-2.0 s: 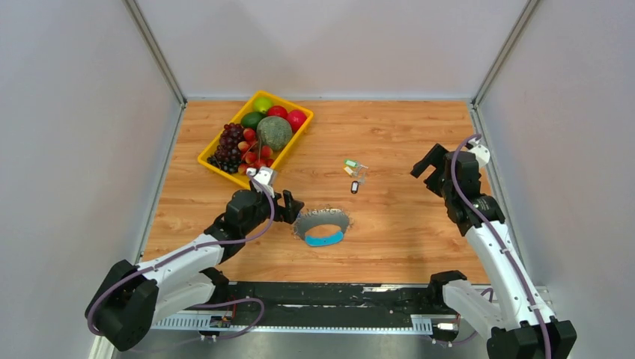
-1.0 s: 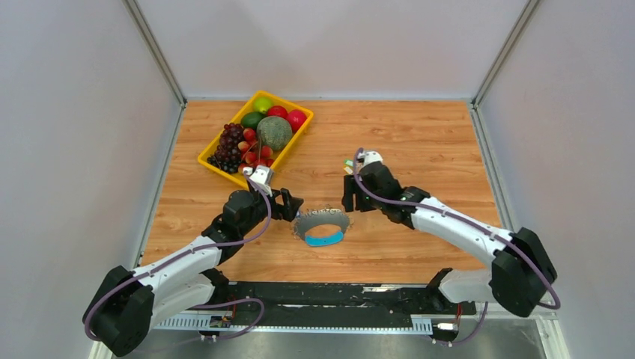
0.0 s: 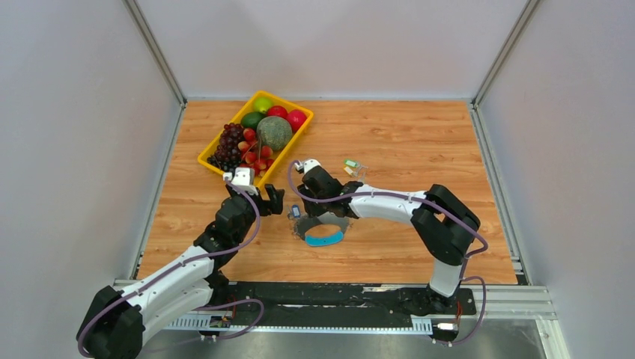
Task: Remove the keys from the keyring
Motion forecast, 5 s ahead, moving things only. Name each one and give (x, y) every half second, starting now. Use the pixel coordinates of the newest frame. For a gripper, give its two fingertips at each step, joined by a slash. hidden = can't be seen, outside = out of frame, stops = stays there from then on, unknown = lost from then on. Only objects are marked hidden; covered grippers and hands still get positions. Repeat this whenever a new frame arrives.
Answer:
large metal keyring with blue handle: (322, 227) (324, 223) (325, 219) (339, 227) (346, 241) (340, 244) (338, 246) (332, 244) (331, 243) (324, 246) (324, 233)
key with blue tag: (295, 212) hidden hidden hidden hidden hidden hidden hidden hidden (316, 226) (318, 216)
robot's left gripper: (257, 188)/(282, 189) (258, 189)/(283, 190) (268, 188)/(292, 193) (289, 191)/(308, 203) (307, 203)/(318, 226) (321, 217)/(326, 248) (324, 222)/(328, 254) (325, 229)/(327, 248) (327, 235)/(327, 241) (323, 228)/(323, 228) (324, 220)/(324, 220)
robot's right gripper: (307, 209)/(314, 205) (310, 210)/(311, 210) (320, 204)/(320, 204) (348, 209)/(348, 209) (356, 222)/(356, 222) (345, 227)/(345, 227) (343, 225)/(343, 225) (339, 226)/(339, 226) (339, 226)/(339, 226) (338, 236)/(346, 224) (337, 232)/(345, 219)

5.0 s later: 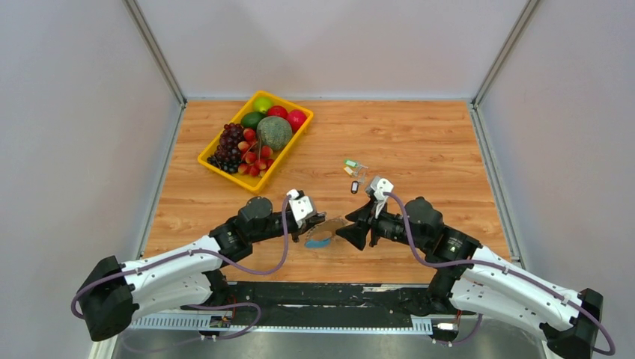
large metal keyring with blue handle: (324, 232) (321, 228) (314, 227) (308, 230) (314, 224) (322, 217) (319, 222) (321, 231) (325, 233) (320, 242) (320, 244)
robot's left gripper: (324, 218)/(324, 218) (317, 216)/(317, 216) (313, 221)/(313, 221) (305, 220)/(305, 220) (308, 210)/(308, 210) (313, 210)/(313, 210) (316, 210)/(316, 210) (317, 214)/(317, 214) (318, 219)/(318, 219) stops
robot's right gripper: (337, 231)/(345, 218) (339, 226)/(347, 213) (330, 228)/(335, 219) (324, 227)/(326, 222) (324, 218)/(327, 213) (323, 213)/(326, 208) (320, 219)/(323, 212) (327, 218)/(331, 205) (324, 219)/(328, 207) (319, 225)/(319, 222) (329, 224)/(329, 224)

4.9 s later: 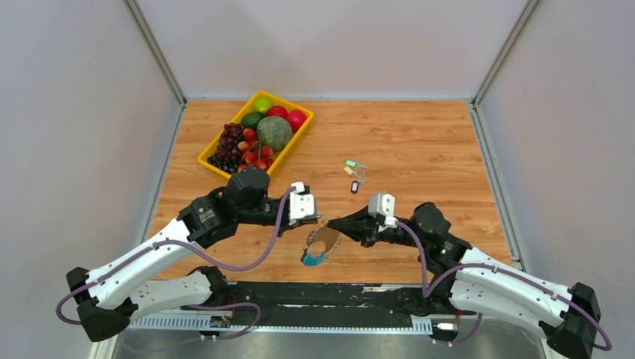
large metal keyring with blue handle: (319, 244) (324, 241) (330, 235) (329, 234) (324, 233) (325, 232) (322, 236) (314, 241) (326, 237) (332, 236) (326, 234)
robot's right gripper: (327, 224)/(327, 224) (330, 224)/(330, 224) (331, 221)/(331, 221) (333, 214)/(333, 214) (333, 212)/(333, 212) (332, 215)/(332, 215) (330, 228)/(333, 220) (323, 226)/(325, 218) (321, 223)/(322, 220) (332, 214)/(332, 214) (333, 210)/(333, 210)

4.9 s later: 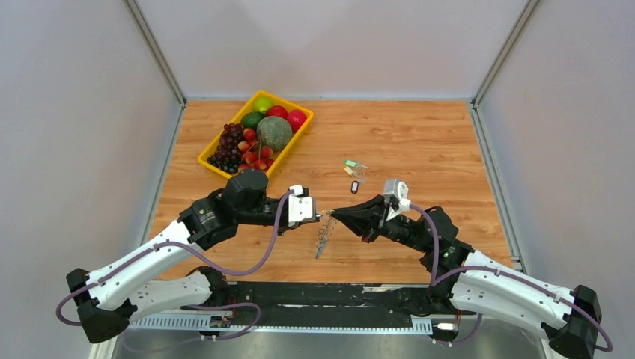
large metal keyring with blue handle: (325, 235) (327, 228) (328, 230) (328, 235) (325, 241) (320, 243) (318, 241) (320, 243) (323, 244) (321, 245) (315, 246)
robot's right gripper: (333, 211)/(333, 211) (333, 208)/(333, 208) (333, 206)/(333, 206) (329, 213)/(329, 213) (321, 222)/(321, 222) (321, 228)/(323, 224) (333, 232)/(335, 224) (337, 226)/(340, 217) (326, 229)/(329, 220) (322, 231)/(324, 222) (317, 229)/(318, 227)

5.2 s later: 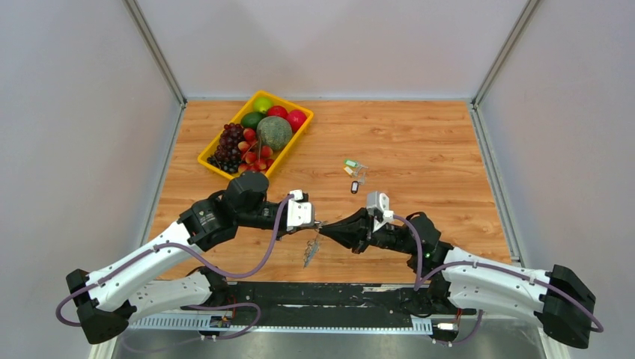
robot's right gripper: (319, 229)/(319, 229) (329, 225)/(329, 225) (317, 229)/(317, 229) (335, 229)/(335, 229) (338, 237)/(338, 235) (332, 238)/(333, 231) (324, 240)/(325, 232) (317, 240)/(318, 232) (315, 236)/(316, 233) (323, 232)/(323, 232) (328, 231)/(331, 224)

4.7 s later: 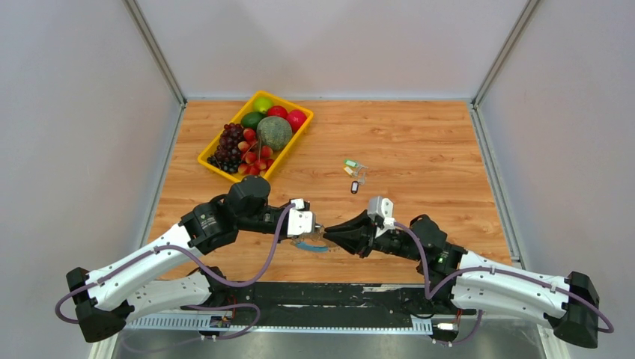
large metal keyring with blue handle: (315, 243) (314, 242) (314, 241) (312, 238) (312, 239) (319, 242) (325, 243) (328, 241) stops
robot's right gripper: (324, 234)/(324, 230) (329, 231)/(332, 224) (324, 227)/(328, 220) (318, 230)/(322, 222) (316, 228)/(320, 220) (319, 223)/(319, 223) (326, 224)/(326, 224) (328, 222)/(328, 222) stops

